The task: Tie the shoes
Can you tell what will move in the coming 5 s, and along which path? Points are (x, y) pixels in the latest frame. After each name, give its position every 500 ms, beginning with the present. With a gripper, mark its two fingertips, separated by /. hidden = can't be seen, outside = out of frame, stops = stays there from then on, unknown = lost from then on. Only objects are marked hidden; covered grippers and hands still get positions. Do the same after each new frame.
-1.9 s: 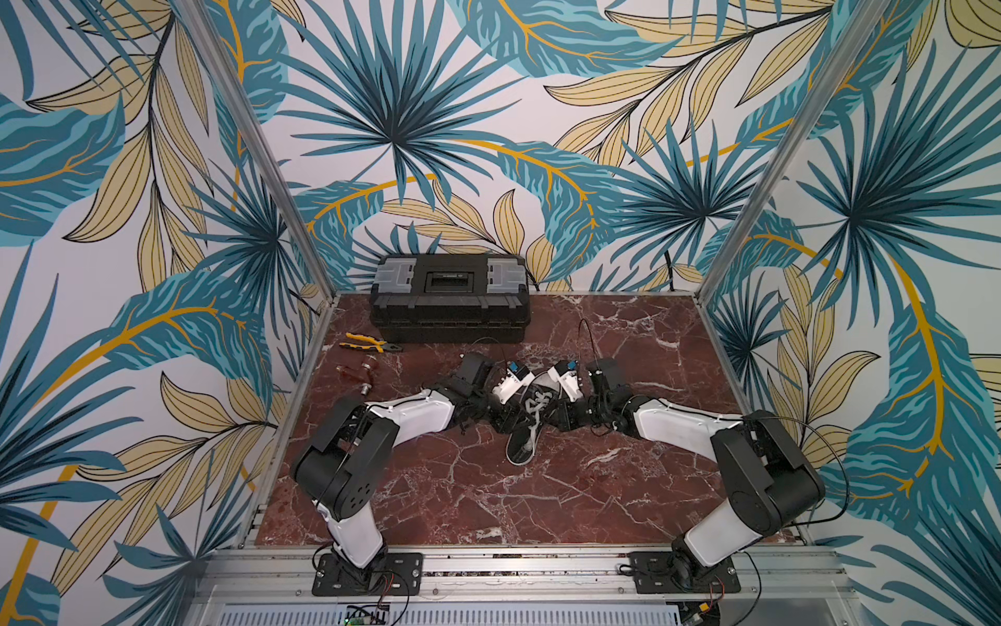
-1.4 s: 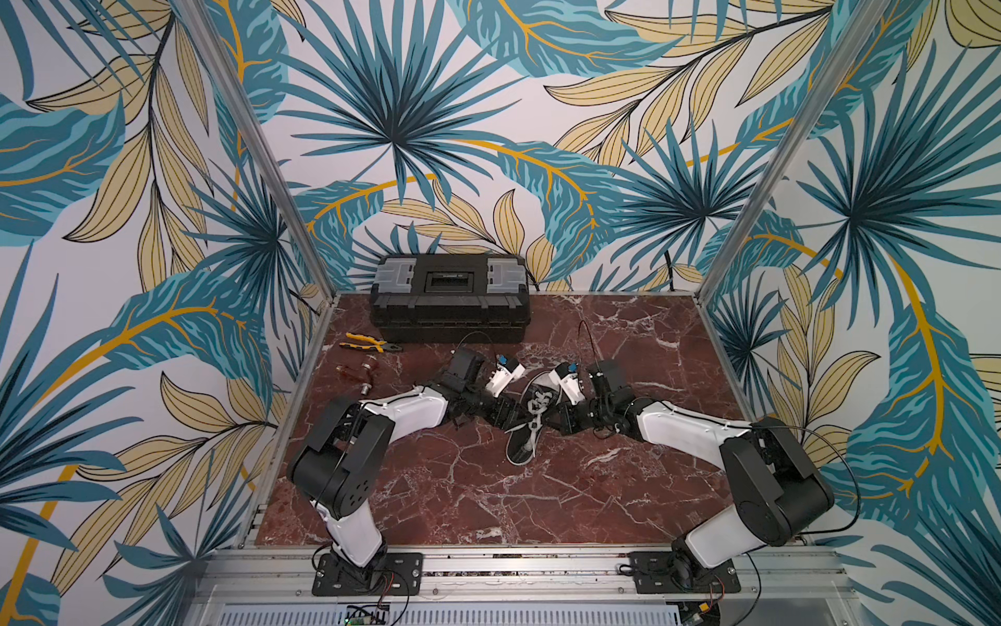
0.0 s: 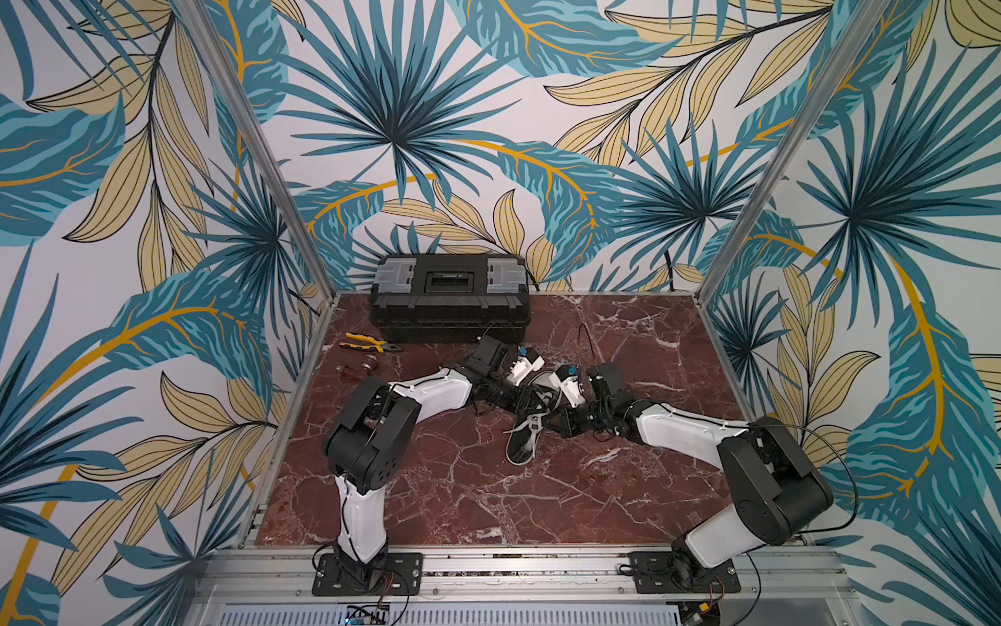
left gripper: (541, 408)/(538, 413) (535, 407)/(532, 412) (524, 410)/(521, 416) (522, 416)/(519, 421) (538, 407)/(535, 412) (540, 406)/(537, 411) (542, 405)/(539, 410) (543, 402)/(540, 407) (532, 405)/(529, 410) (526, 407)/(523, 411) (521, 408)/(519, 412)

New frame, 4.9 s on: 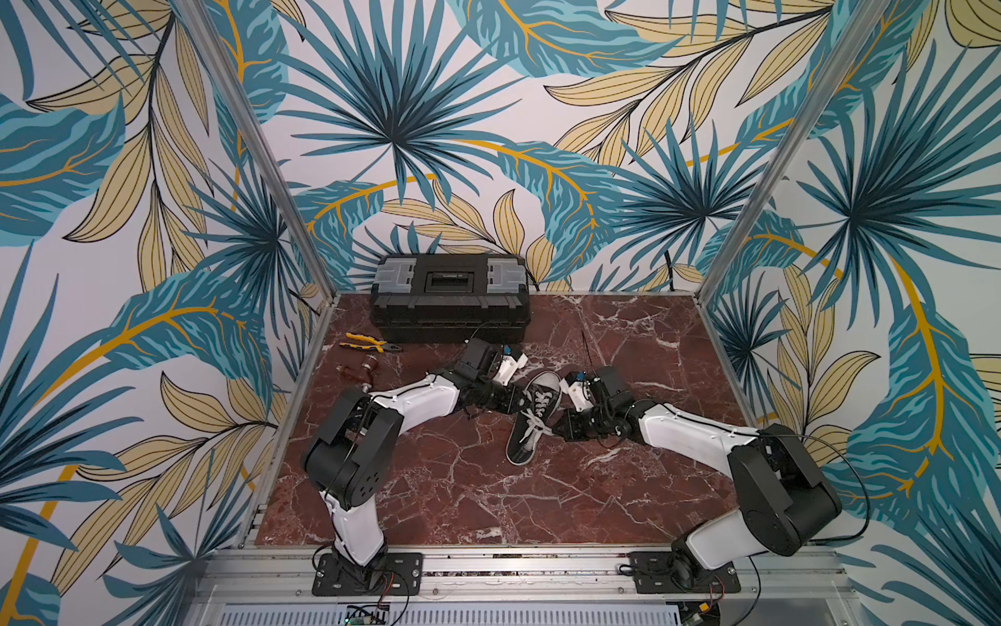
left gripper: (521, 408)/(519, 412) (521, 408)/(519, 412) (521, 408)/(519, 412) (521, 408)/(519, 412) (521, 408)/(519, 412) (521, 408)/(519, 412) (522, 405)/(518, 412) (527, 407)/(518, 420) (527, 420)/(519, 432) (527, 433)/(519, 445) (541, 441)/(532, 454)

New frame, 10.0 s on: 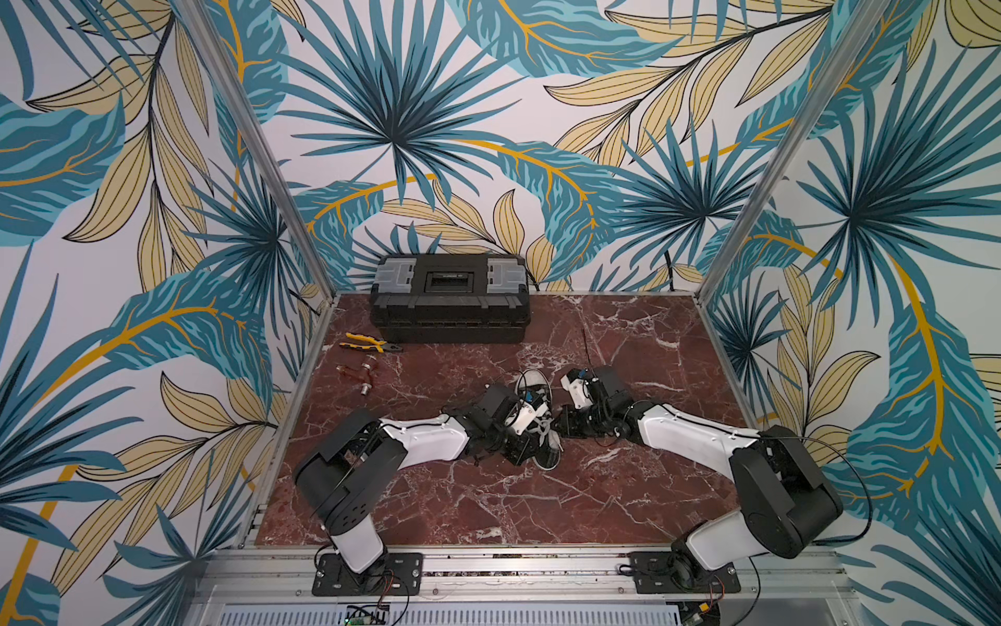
left gripper: (540, 451)/(530, 463) (540, 454)/(530, 465) (536, 471)/(529, 479) (538, 475)/(532, 482) (539, 478)/(534, 483) (538, 480)/(533, 485) (535, 469)/(530, 474) (528, 432)/(523, 438) (527, 424)/(521, 430) stops

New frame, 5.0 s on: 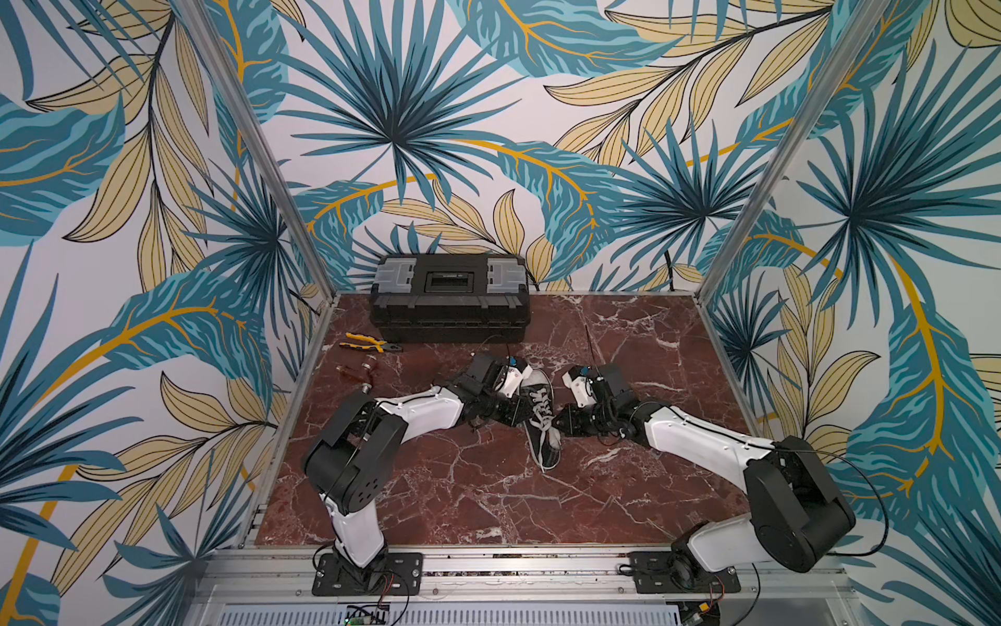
right gripper: (551, 421)/(554, 427) (549, 423)/(554, 432) (558, 419)/(563, 428) (551, 414)/(557, 422) (550, 414)/(555, 422) (551, 418)/(555, 426) (551, 420)/(555, 428) (552, 423)/(557, 429) (563, 428)/(567, 434) (568, 432)/(571, 438) (558, 429)/(561, 435)

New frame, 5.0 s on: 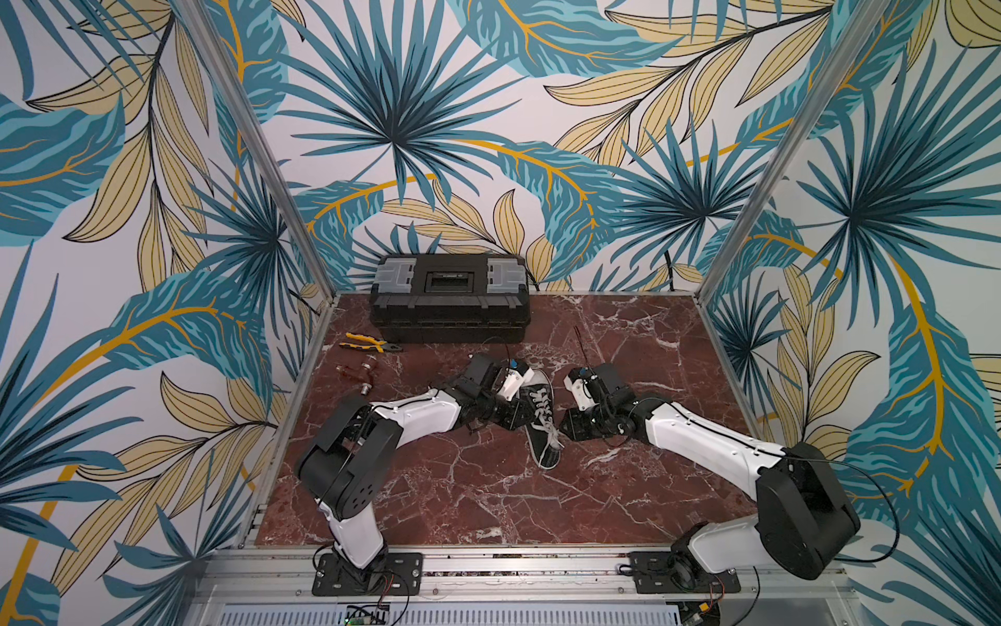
left gripper: (527, 421)/(524, 426) (527, 421)/(524, 426) (527, 422)/(524, 427) (526, 423)/(523, 427) (524, 423)/(521, 427) (523, 423)/(520, 427) (522, 420)/(519, 424) (521, 416)/(518, 421) (519, 413)/(516, 418) (524, 420)/(520, 427) (536, 440)/(528, 449)

